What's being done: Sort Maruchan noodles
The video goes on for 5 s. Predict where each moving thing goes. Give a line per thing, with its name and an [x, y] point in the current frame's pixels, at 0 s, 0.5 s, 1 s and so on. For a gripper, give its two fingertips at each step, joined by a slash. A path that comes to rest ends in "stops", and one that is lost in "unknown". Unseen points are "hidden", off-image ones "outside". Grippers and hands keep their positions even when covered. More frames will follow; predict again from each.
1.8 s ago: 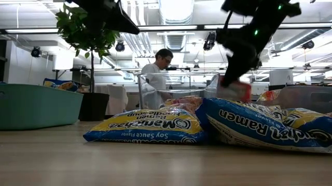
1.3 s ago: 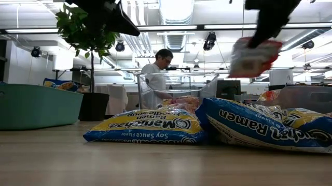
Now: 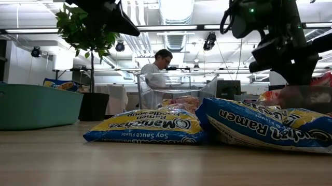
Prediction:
crumpled blue and yellow ramen packet: [267, 127] [267, 127] [267, 127] [267, 127] [267, 127] [267, 127] [267, 127] [267, 127] [263, 127] [246, 128] [238, 129]
blue and yellow soy sauce ramen packet: [148, 127] [148, 127] [148, 127] [148, 127] [148, 127] [148, 127] [148, 127] [148, 127] [147, 127] [136, 127] [129, 127]
robot's left gripper: [139, 35]/[139, 35] [139, 35]/[139, 35] [139, 35]/[139, 35] [139, 34]/[139, 34] [130, 13]/[130, 13] [107, 6]/[106, 6] [127, 16]/[127, 15] [162, 26]/[162, 25] [193, 27]/[193, 27] [199, 47]/[199, 47] [204, 87]/[204, 87]
robot's right gripper: [302, 95]/[302, 95] [303, 96]/[302, 96] [304, 89]/[290, 90] [260, 41]/[259, 48] [272, 9]/[274, 24] [323, 43]/[326, 55] outside outside [318, 107]/[321, 114] [275, 87]/[276, 93] [331, 89]/outside

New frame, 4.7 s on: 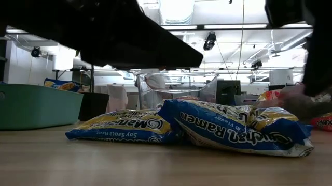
crumpled blue and yellow ramen packet: [237, 128] [238, 130] [239, 130] [236, 122] [227, 119] [225, 110] [228, 62] [175, 0] [109, 8] [74, 45] [47, 63]
robot's left gripper: [201, 61]/[201, 61] [205, 100]/[205, 100] [193, 127]/[194, 127] [194, 126]/[194, 126] [195, 125]/[195, 125] [195, 122]/[195, 122] [164, 28]/[164, 28] outside outside outside outside
robot's right gripper: [309, 83]/[311, 91] [310, 95]/[320, 113] [276, 92]/[295, 113] [259, 92]/[269, 123] [219, 90]/[229, 109] [223, 96]/[223, 97] [232, 41]/[232, 42] outside outside [89, 35]/[90, 35] [65, 42]/[65, 42]

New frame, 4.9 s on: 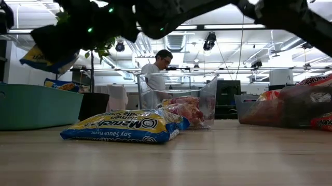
crumpled blue and yellow ramen packet: [50, 56] [34, 91] [33, 94] [32, 98] [32, 97] [34, 90] [40, 88] [46, 93] stops
robot's right gripper: [68, 39]/[68, 39] [59, 67]/[60, 67] [55, 74]/[62, 70] [44, 76]/[47, 73] [44, 66]/[52, 64] [38, 69]/[43, 68] [58, 43]/[70, 44] [168, 7]/[176, 19] outside/[263, 5] outside outside

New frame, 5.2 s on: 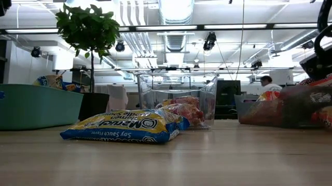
red and white ramen packet: [330, 118] [331, 107] [310, 92] [241, 26] [255, 43] [259, 62] [253, 80] [259, 91] [259, 98] [255, 100] [253, 99]
robot's right gripper: outside outside outside outside [243, 20]/[243, 21] [256, 44]/[256, 44] [250, 70]/[251, 70] [255, 78]/[256, 78] [263, 90]/[263, 90] [252, 100]/[253, 99] [247, 85]/[253, 85]

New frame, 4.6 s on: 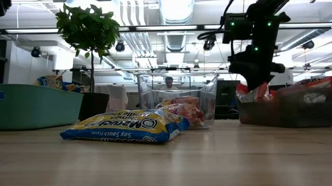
blue and yellow soy sauce ramen packet: [127, 127] [127, 127] [127, 127] [127, 127] [127, 127] [127, 127] [127, 127] [127, 126] [127, 126] [132, 127] [140, 129]
robot's left gripper: outside outside outside outside outside outside outside [97, 70]/[97, 70] [120, 105]/[120, 105] [126, 124]/[126, 124] [153, 85]/[153, 85]
robot's right gripper: [251, 98]/[252, 97] [246, 80]/[253, 79] [225, 51]/[232, 54] [210, 22]/[217, 35] [238, 35]/[235, 53] [233, 57]/[227, 71] [231, 28]/[223, 51] [259, 44]/[242, 65] [246, 61]/[234, 75] [240, 60]/[231, 76] [227, 83]/[235, 99]

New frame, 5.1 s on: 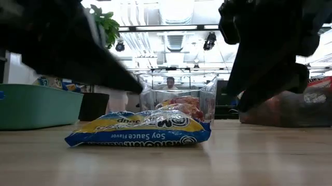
blue and yellow soy sauce ramen packet: [142, 129] [142, 129] [142, 129] [139, 127] [135, 125] [127, 119] [124, 104] [107, 48] [93, 4] [89, 17] [88, 42]
robot's left gripper: [145, 87]/[145, 87] [111, 96]/[111, 96] [108, 118]/[108, 118] [107, 121]/[107, 121] [108, 122]/[108, 122] [109, 124]/[109, 124] [109, 123]/[109, 123] [76, 27]/[76, 27] outside outside outside
robot's right gripper: [228, 93]/[238, 107] [197, 91]/[215, 112] [189, 100]/[211, 122] [166, 106]/[187, 130] [143, 104]/[165, 128] [118, 101]/[139, 119] [129, 107]/[131, 108] [125, 38]/[126, 38] outside [108, 10]/[108, 11] [100, 32]/[100, 33]

